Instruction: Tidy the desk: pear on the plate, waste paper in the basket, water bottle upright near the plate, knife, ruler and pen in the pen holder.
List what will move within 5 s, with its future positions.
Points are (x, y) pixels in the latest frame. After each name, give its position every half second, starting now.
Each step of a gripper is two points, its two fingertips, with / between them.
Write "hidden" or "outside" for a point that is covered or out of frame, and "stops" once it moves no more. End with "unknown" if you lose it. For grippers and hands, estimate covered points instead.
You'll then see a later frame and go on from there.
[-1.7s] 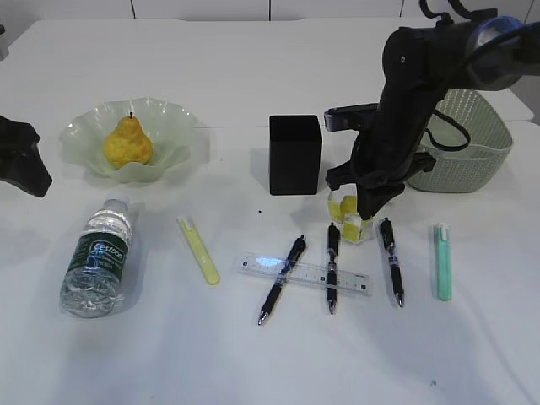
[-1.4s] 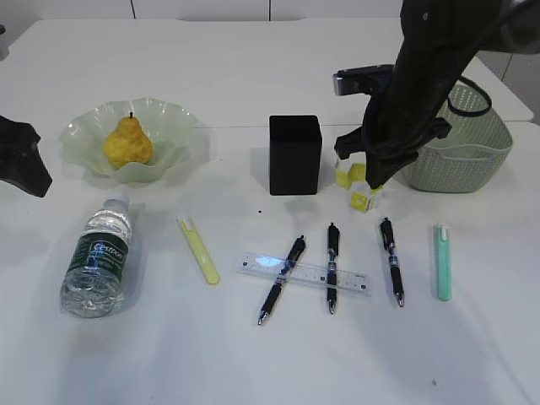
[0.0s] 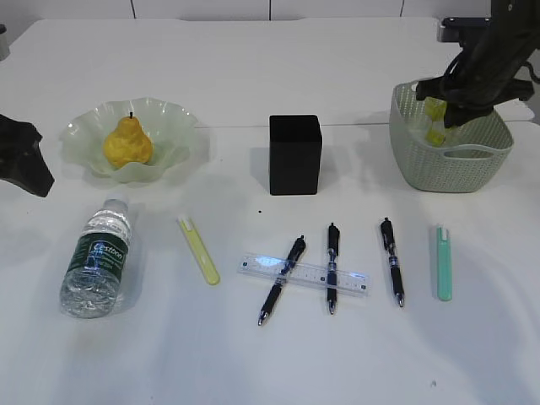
crumpled yellow and white paper: (440, 121) (444, 138) (446, 149) stops
robot's left gripper: (6, 187)/(51, 190) (7, 187)/(52, 190) (7, 185)/(53, 188) (0, 175)/(45, 181) (16, 181)/(61, 182) (53, 179)/(101, 177) (68, 215)/(120, 208) (84, 235)/(133, 228) (95, 240)/(142, 233) (96, 254)/(141, 248) (101, 249)/(131, 247)
robot's right gripper: (451, 123)/(455, 123) (432, 114)/(469, 116) (444, 80)/(487, 85) (467, 130)/(515, 134) (490, 211)/outside (486, 206)/(534, 194) (486, 206)/(534, 194) (482, 206)/(531, 194) stops

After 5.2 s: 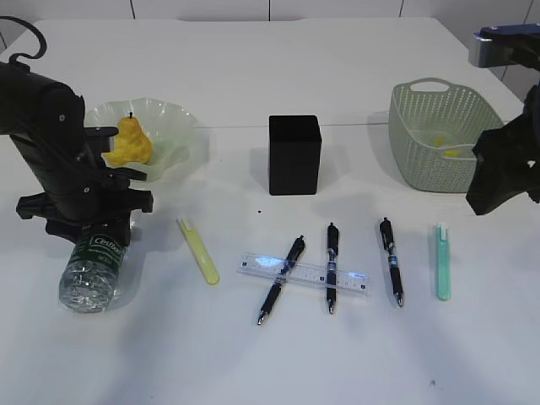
clear water bottle with green label: (96, 257) (65, 255) (62, 224) (80, 190) (105, 169) (109, 184) (115, 191) (133, 178) (141, 173) (138, 175) (134, 179)
robot's left gripper: (103, 247)/(133, 244) (71, 239)/(103, 241) (63, 218)/(94, 222) (96, 164)/(123, 172) (106, 160)/(132, 168) (102, 175)/(125, 181) (117, 194)/(138, 200) (137, 180)/(157, 186) (146, 182)/(165, 191) (140, 186)/(161, 195) (137, 204)/(162, 215)

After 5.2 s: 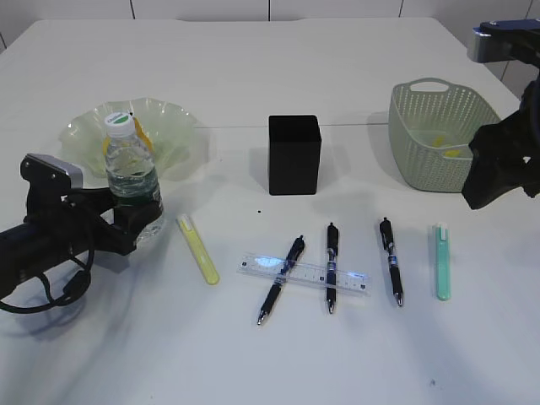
robot's left gripper: (135, 205)/(161, 217) (133, 182)/(162, 198) (117, 130)/(152, 149) (86, 58)/(128, 79) (17, 68)/(62, 71) outside outside outside outside stops
robot's right gripper: (476, 201)/(524, 190) (475, 200)/(523, 190) (475, 200)/(523, 190) (475, 200)/(523, 190) (475, 200)/(523, 190) (475, 200)/(523, 190) (475, 200)/(523, 189) (475, 199)/(522, 188) (468, 187)/(516, 178) (439, 227)/(489, 226) (442, 238)/(490, 243)

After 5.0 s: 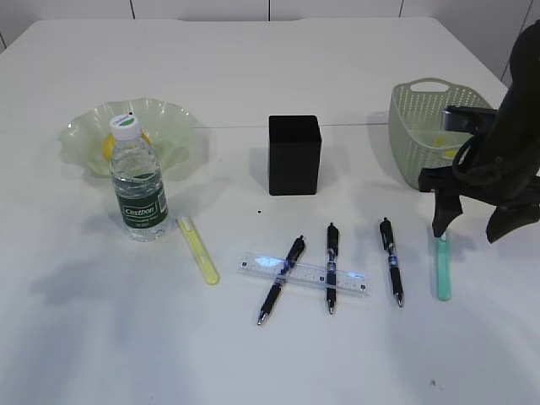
teal utility knife: (443, 262) (443, 262) (443, 262) (443, 262) (443, 262) (443, 262) (446, 265) (439, 231) (401, 163) (344, 98) (320, 82)
robot's right gripper: (442, 238)/(490, 243) (426, 222)/(468, 227) (420, 235)/(461, 240) (430, 236)/(471, 243) (429, 242)/(470, 249) (430, 247)/(463, 253) (441, 249)/(450, 250) (438, 225)/(447, 226) (398, 147)/(406, 149) (337, 66)/(345, 66) (317, 50)/(324, 50)

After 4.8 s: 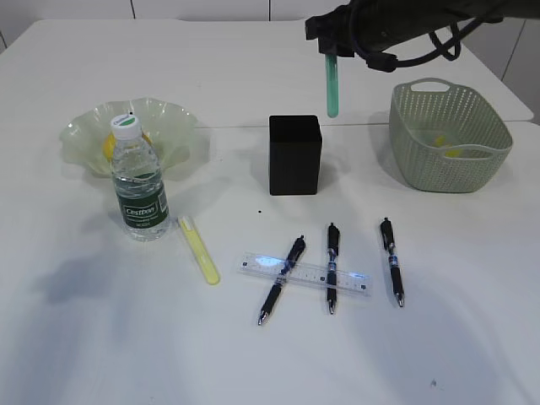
teal utility knife: (332, 79) (306, 88) (299, 104) (297, 117) (289, 159) (289, 159) (289, 159) (289, 159) hidden hidden (289, 159)
robot's right gripper: (327, 49)/(334, 48) (300, 59)/(308, 58) (294, 91)/(301, 90) (291, 94)/(303, 93) (288, 93)/(306, 91) (291, 89)/(310, 87) (336, 91)/(359, 90) (303, 111)/(328, 109) (244, 149)/(268, 145) (218, 188)/(241, 184) (205, 230)/(229, 227)

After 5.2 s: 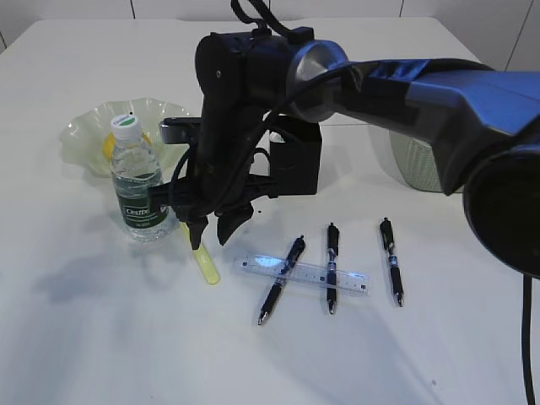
yellow utility knife: (199, 250) (199, 250) (199, 250) (199, 250) (199, 250) (199, 250) (199, 249) (198, 242) (198, 227) (199, 212) (196, 192)
robot's right gripper: (198, 240)/(222, 236) (195, 253)/(225, 248) (198, 265)/(228, 260) (197, 272)/(227, 265) (198, 271)/(228, 264) (200, 277)/(229, 269) (205, 276)/(224, 271) (202, 265)/(213, 262) (199, 259)/(210, 257) (202, 236)/(213, 234) (197, 212)/(208, 210)

